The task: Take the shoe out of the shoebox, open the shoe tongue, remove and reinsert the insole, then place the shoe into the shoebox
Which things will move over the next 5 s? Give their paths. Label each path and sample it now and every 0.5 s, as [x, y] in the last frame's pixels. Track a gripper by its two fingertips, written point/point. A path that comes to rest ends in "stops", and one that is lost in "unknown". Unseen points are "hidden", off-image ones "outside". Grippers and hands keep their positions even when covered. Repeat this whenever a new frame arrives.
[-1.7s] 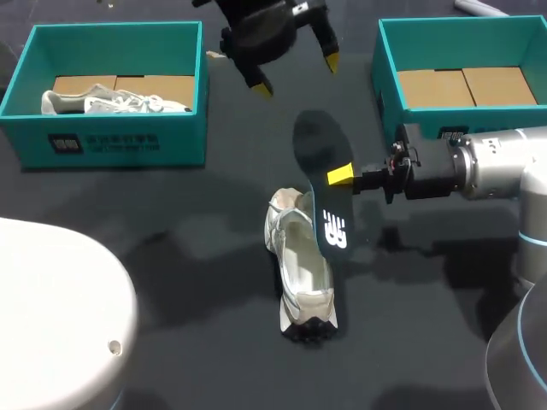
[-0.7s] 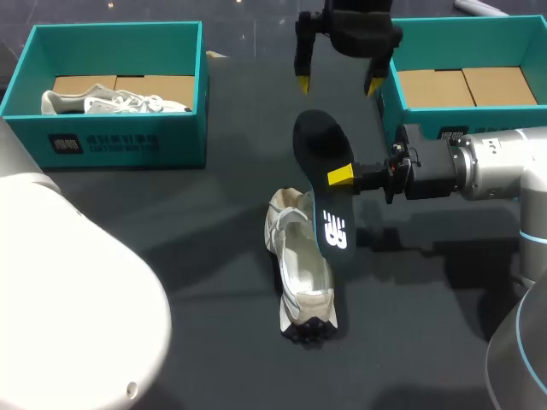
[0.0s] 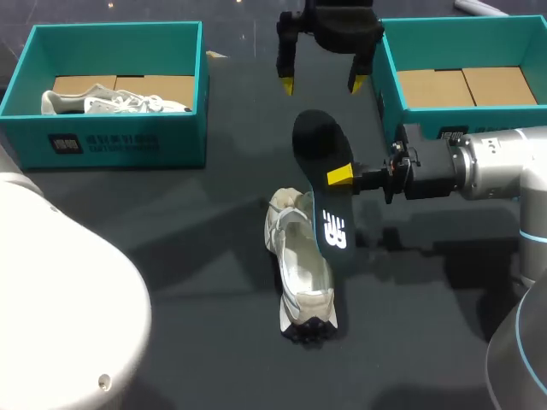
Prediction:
black insole: [327, 182] [327, 182] [327, 182] [327, 182] [327, 182] [327, 182] [327, 182] [320, 179] [314, 178] [304, 178] [298, 179]
robot's left gripper: [344, 90]/[289, 93] [321, 87]/[266, 103] [315, 92]/[264, 118] [300, 102]/[255, 132] [286, 115]/[250, 150] [279, 114]/[252, 151] [275, 126]/[254, 163] [277, 139]/[262, 177] [286, 139]/[274, 176] [301, 148]/[292, 179] [305, 156]/[300, 172]
robot's right gripper: [327, 180]/[327, 182] [327, 180]/[327, 182] [327, 180]/[327, 182] [327, 180]/[327, 182] [327, 180]/[327, 182] [327, 180]/[327, 182] [327, 180]/[327, 182] [320, 176]/[320, 178] [314, 175]/[314, 177] [304, 175]/[304, 176] [297, 175]/[297, 177]

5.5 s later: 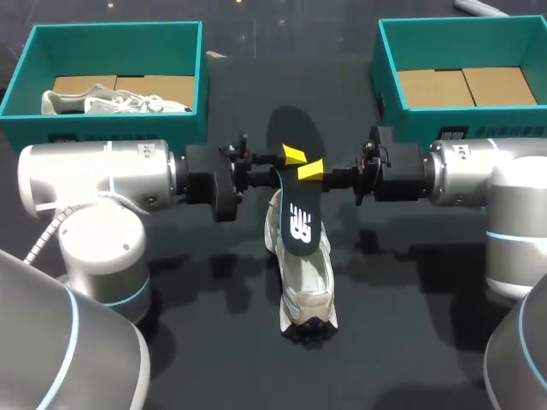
black insole: [297, 179] [297, 181] [300, 184] [289, 190] [278, 202] [279, 208] [284, 219] [296, 232] [308, 245] [310, 254] [308, 258]
robot's left gripper: [304, 160]/[301, 172] [307, 160]/[304, 169] [308, 164]/[308, 166] [297, 171]/[297, 173] [291, 185]/[291, 188] [290, 189]/[290, 192] [298, 204]/[298, 206] [313, 220]/[312, 224] [318, 230]/[318, 233] [323, 254]/[322, 257] [322, 256]/[321, 259]
robot's right gripper: [297, 175]/[297, 177] [297, 176]/[297, 178] [302, 175]/[301, 183] [328, 169]/[328, 194] [344, 192]/[346, 198] [346, 206]/[349, 205] [364, 230]/[366, 213] [377, 250]/[378, 220] [385, 264]/[386, 229] [377, 291]/[372, 248] [368, 292]/[363, 250]

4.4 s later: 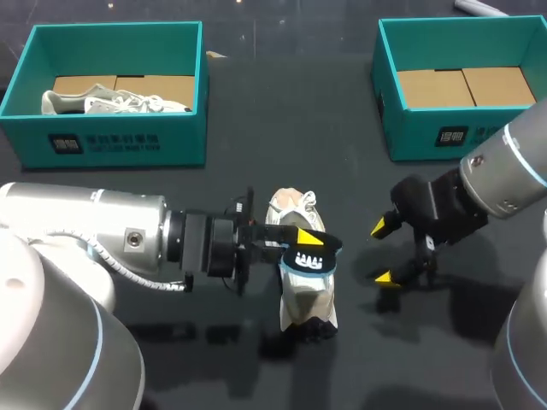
black insole: [310, 253] [308, 257] [306, 261] [303, 263] [299, 262] [295, 262] [295, 262] [300, 265] [307, 267] [315, 268] [315, 264]
robot's left gripper: [322, 250]/[321, 253] [326, 258]/[325, 261] [314, 261]/[314, 264] [305, 262]/[305, 265] [304, 266]/[304, 269] [301, 266]/[301, 269] [306, 266]/[306, 269] [314, 266]/[314, 269] [321, 270]/[321, 273] [330, 270]/[330, 273] [334, 264]/[334, 268]
robot's right gripper: [378, 284]/[374, 242] [369, 292]/[366, 249] [362, 301]/[358, 259] [349, 305]/[345, 261] [344, 307]/[339, 264] stops

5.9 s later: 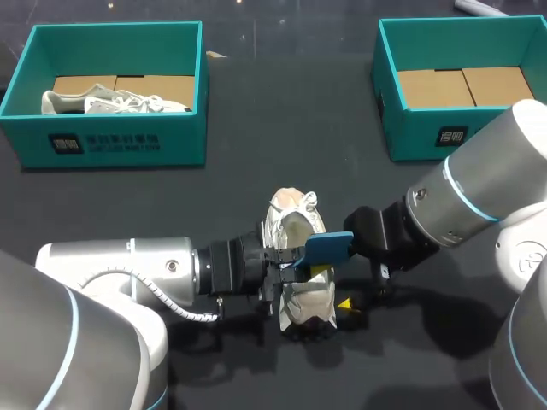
black insole: [316, 259] [312, 262] [308, 265] [306, 266] [305, 264] [305, 263] [305, 263] [305, 261] [302, 256] stops
robot's left gripper: [328, 263]/[329, 266] [322, 264]/[323, 267] [318, 266]/[319, 269] [314, 265]/[314, 268] [312, 262]/[312, 264] [313, 255]/[315, 266] [318, 256]/[319, 271] [321, 268]/[321, 271] [315, 266]/[315, 269] [317, 261]/[317, 264] [317, 255]/[318, 268]

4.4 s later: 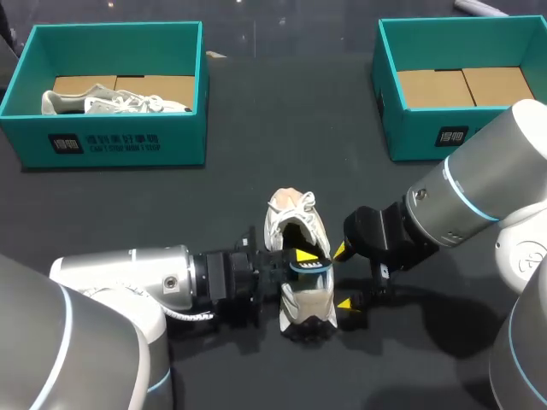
robot's left gripper: [316, 261]/[316, 264] [317, 254]/[318, 267] [315, 264]/[315, 267] [311, 265]/[311, 268] [313, 259]/[314, 267] [310, 258]/[312, 273] [308, 268]/[308, 271] [312, 261]/[312, 264] [312, 258]/[312, 264] [309, 267]/[309, 270] [317, 262]/[317, 267]

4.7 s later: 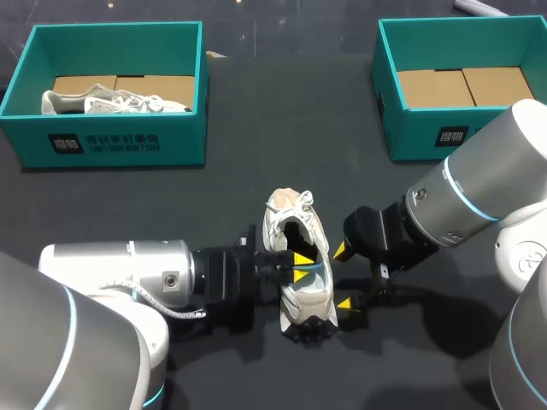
robot's left gripper: [310, 265]/[310, 267] [317, 256]/[317, 269] [310, 272]/[309, 275] [315, 272]/[315, 275] [316, 264]/[314, 280] [307, 262]/[303, 280] [296, 253]/[290, 271] [281, 251]/[281, 251] [277, 246]/[277, 246] [280, 252]/[280, 252] [296, 247]/[296, 247]
robot's right gripper: [341, 309]/[337, 265] [341, 309]/[337, 265] [341, 309]/[337, 265] [341, 309]/[337, 265] [341, 309]/[337, 265] [355, 305]/[352, 262] [382, 299]/[377, 255] [386, 297]/[381, 253] [394, 294]/[391, 251] [407, 292]/[404, 248] [408, 292]/[405, 249]

